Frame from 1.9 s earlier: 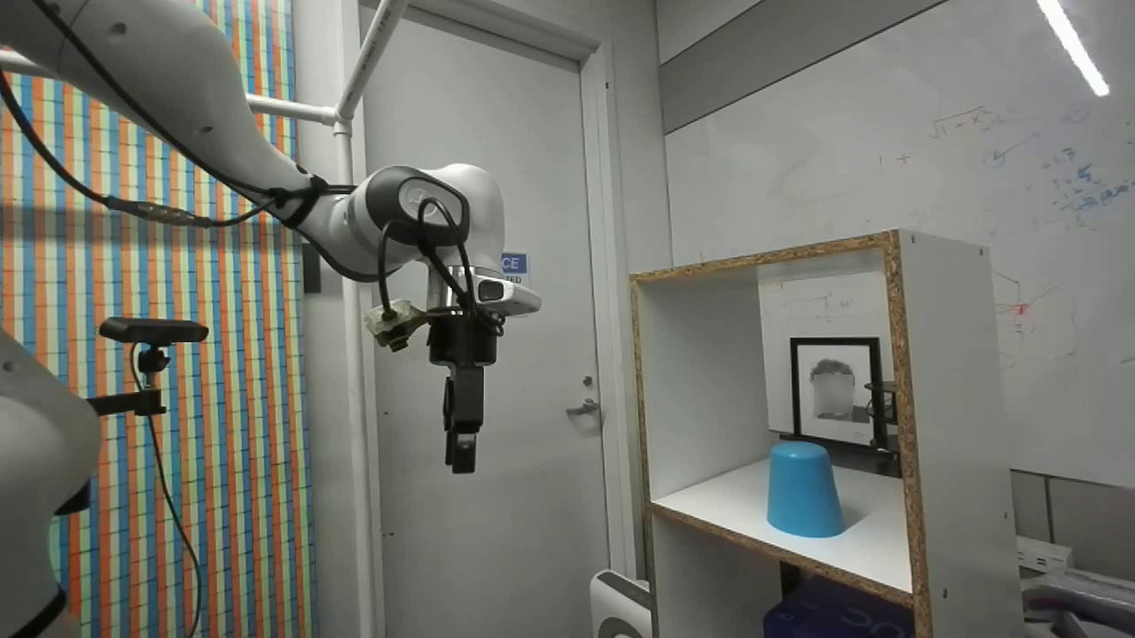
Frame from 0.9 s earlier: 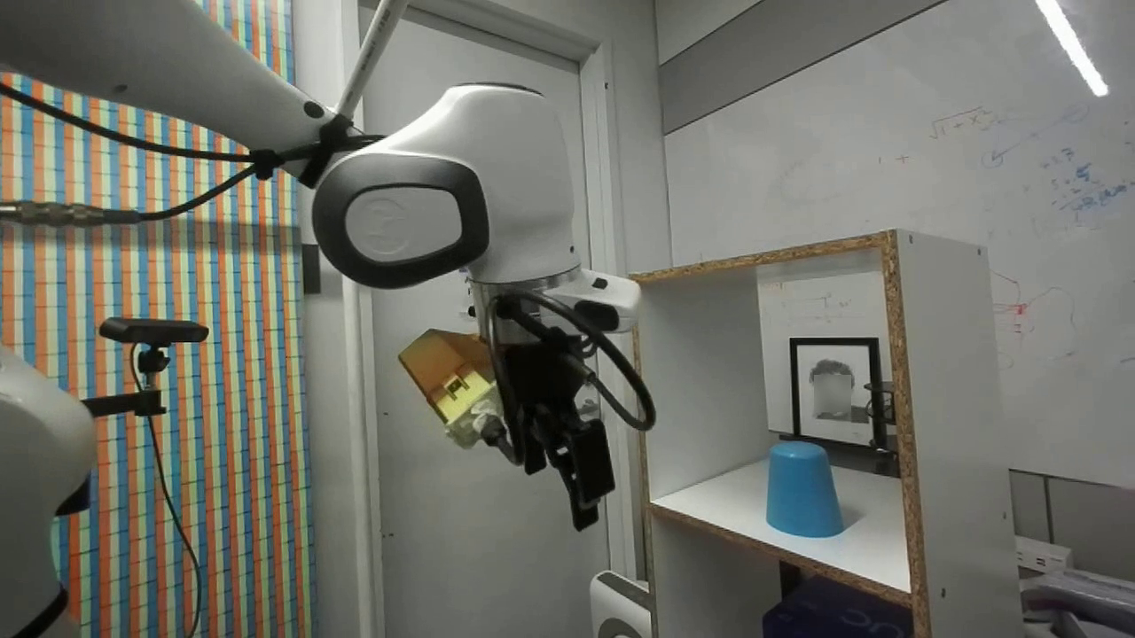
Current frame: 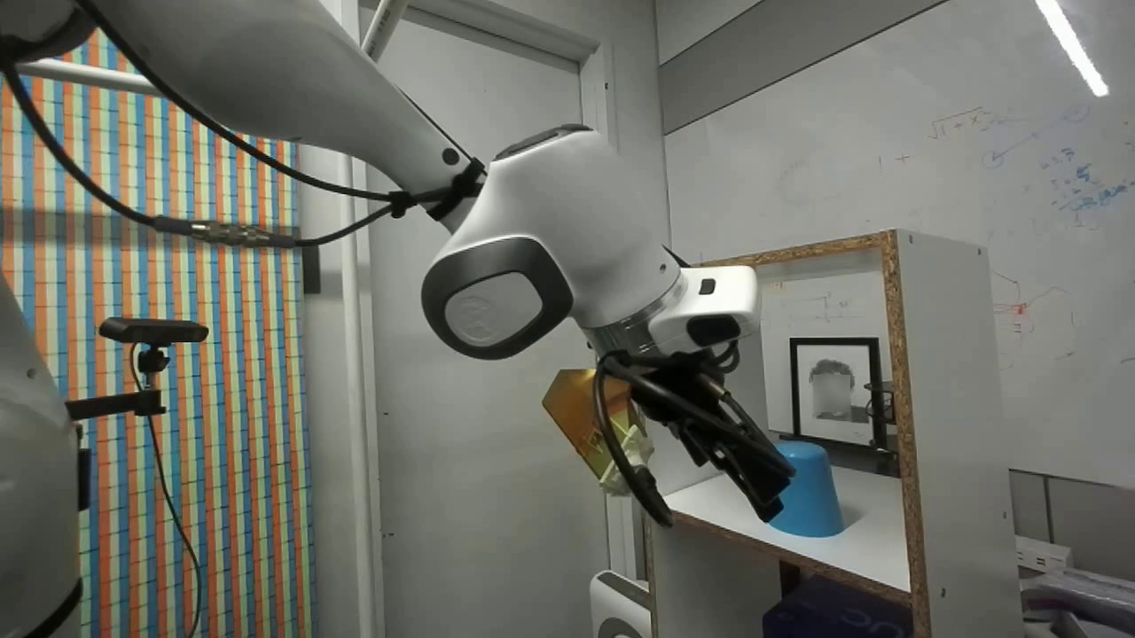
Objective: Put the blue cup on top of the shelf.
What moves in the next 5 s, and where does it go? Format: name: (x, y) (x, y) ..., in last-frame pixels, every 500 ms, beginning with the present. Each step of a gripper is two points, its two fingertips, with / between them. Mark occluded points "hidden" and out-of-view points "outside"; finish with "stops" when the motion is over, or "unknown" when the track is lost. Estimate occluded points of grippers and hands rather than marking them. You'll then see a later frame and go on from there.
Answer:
blue cup: (803, 491) (803, 491) (806, 491) (825, 491) (838, 490) (844, 489) stops
gripper: (770, 510)/(707, 462) (803, 471)/(743, 427) (822, 498)/(765, 450) (841, 522)/(788, 478) (844, 517)/(798, 482) (794, 526)/(779, 512) (754, 535)/(725, 508) (776, 531)/(717, 505) (789, 415)/(732, 407) (788, 400)/(734, 384) (781, 447)/(730, 418)

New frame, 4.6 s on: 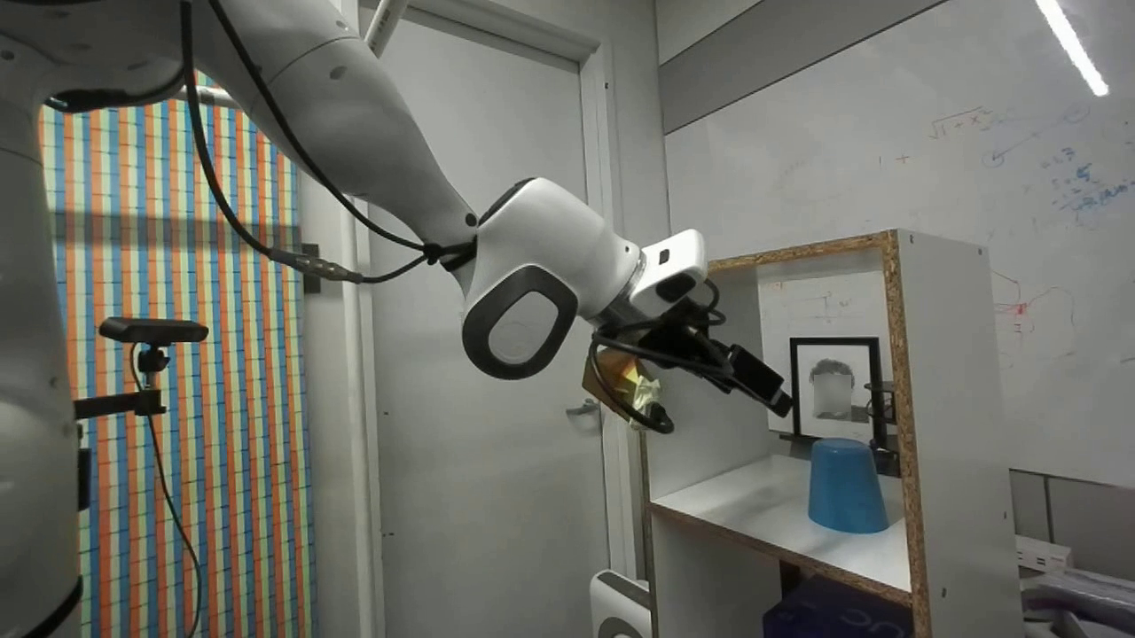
gripper: (784, 407)/(731, 388) (785, 458)/(734, 426) (804, 504)/(750, 459) (808, 534)/(755, 479) (945, 576)/(866, 507) (943, 572)/(863, 504) (921, 595)/(845, 519) (836, 570)/(774, 499) (850, 538)/(779, 487) (875, 496)/(799, 464) (895, 482)/(818, 456)

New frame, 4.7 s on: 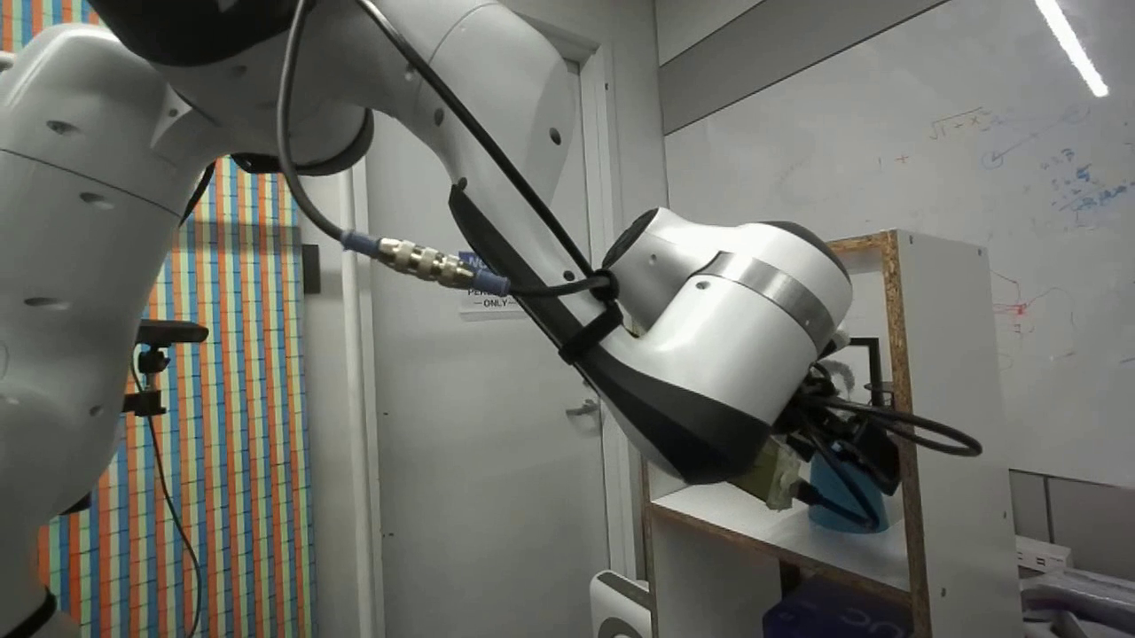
blue cup: (848, 487) (847, 486) (846, 485) (840, 484) (758, 488) (676, 492) (621, 475) (645, 343) (690, 234) (740, 141) (805, 184)
gripper: (887, 486)/(809, 458) (897, 474)/(821, 449) (900, 484)/(827, 454) (866, 478)/(813, 452) (797, 485)/(753, 453) (698, 493)/(666, 459) (634, 492)/(610, 454) (656, 348)/(631, 320) (693, 207)/(663, 189) (756, 145)/(723, 126) (822, 195)/(791, 165)

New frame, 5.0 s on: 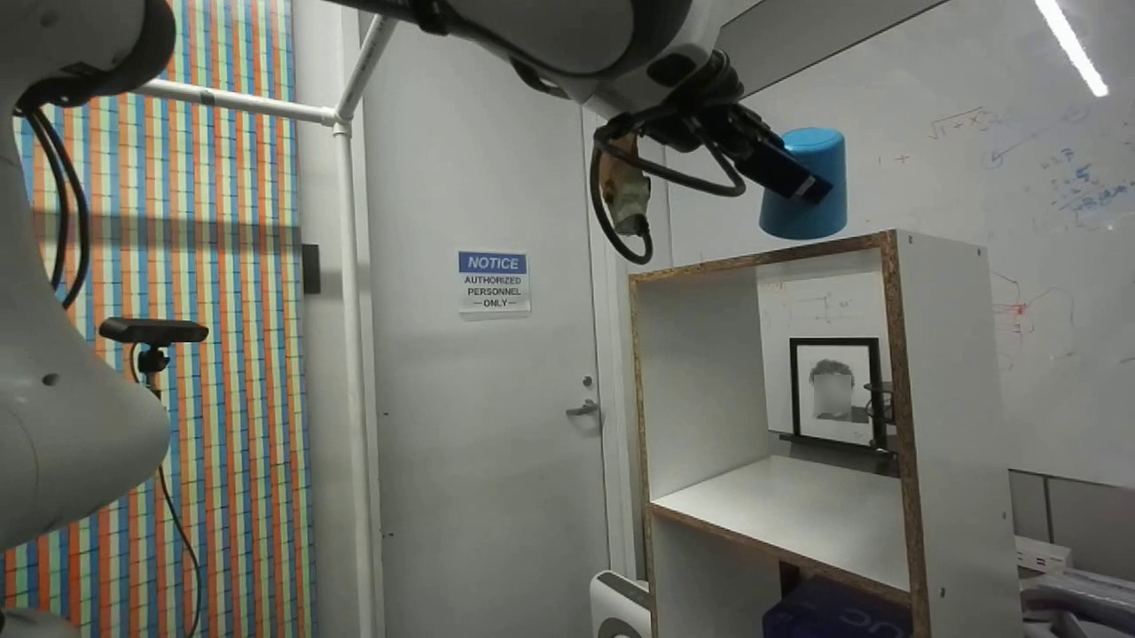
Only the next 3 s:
blue cup: (805, 184) (826, 170) (818, 154) (835, 183) (850, 196) (862, 203) (869, 206)
gripper: (822, 195)/(791, 165) (852, 179)/(814, 151) (840, 163)/(802, 139) (857, 188)/(819, 160) (868, 222)/(822, 182) (869, 235)/(821, 194) (832, 236)/(787, 194)

